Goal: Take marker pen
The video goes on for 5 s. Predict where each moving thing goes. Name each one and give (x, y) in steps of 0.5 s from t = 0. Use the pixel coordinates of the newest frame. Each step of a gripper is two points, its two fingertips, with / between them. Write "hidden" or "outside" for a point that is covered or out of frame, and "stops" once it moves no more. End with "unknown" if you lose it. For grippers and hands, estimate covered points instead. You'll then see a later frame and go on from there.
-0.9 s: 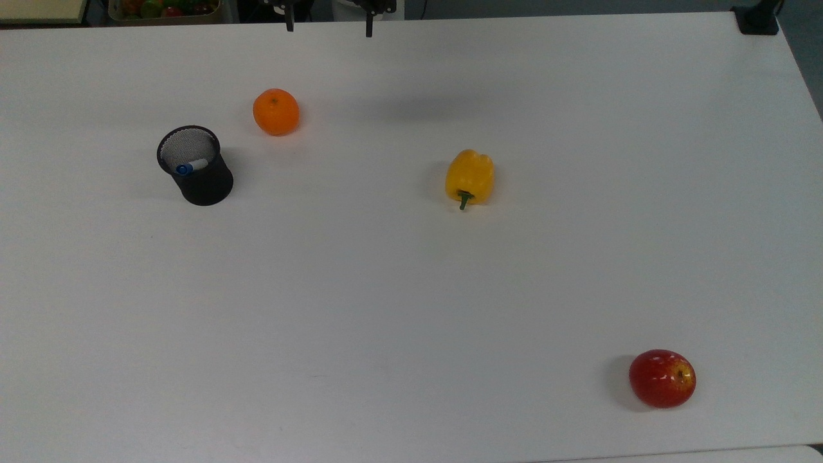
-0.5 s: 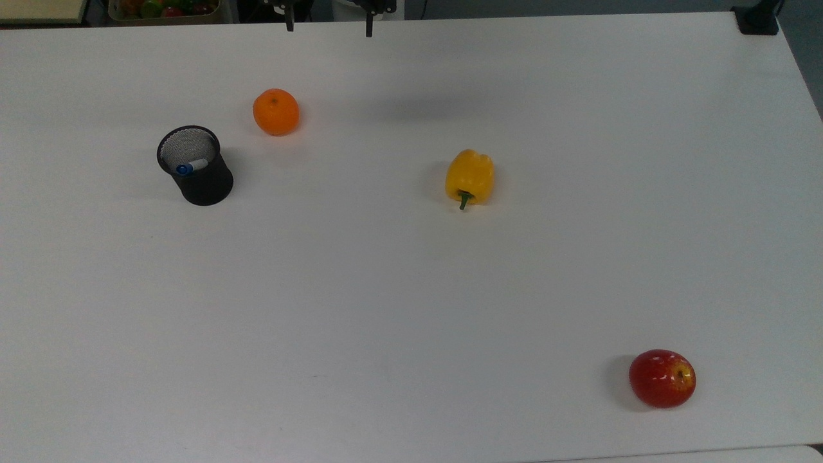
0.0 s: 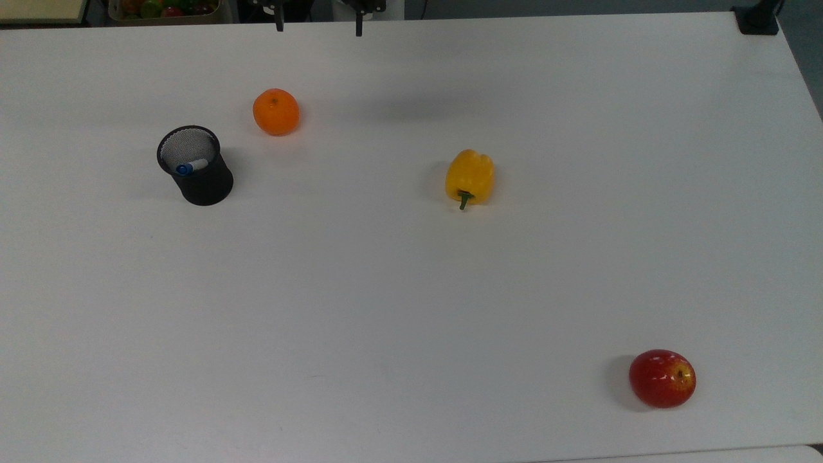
white marker with blue cap: (198, 166) (198, 166) (198, 166) (198, 166) (198, 166) (197, 167) (193, 165) (165, 143) (164, 121) (255, 122) (350, 114)
gripper: (285, 25)/(357, 29) (220, 25)/(291, 29) (160, 70)/(230, 73) (145, 124)/(210, 126) (158, 165)/(201, 167) (175, 173)/(192, 173) (173, 172)/(187, 172) (147, 145)/(162, 146) (138, 110)/(154, 111) (238, 118)/(253, 119) (353, 115)/(367, 115)

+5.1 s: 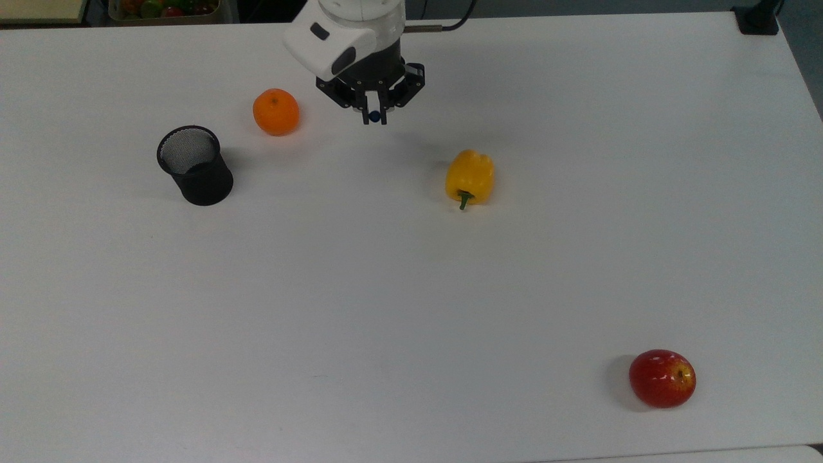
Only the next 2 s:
white marker with blue cap: (377, 112) (390, 122) (391, 139) (386, 171) (387, 171)
gripper: (368, 117)/(382, 117) (387, 134)/(399, 133) (387, 151)/(399, 150) (372, 151)/(410, 149) (361, 149)/(419, 147)

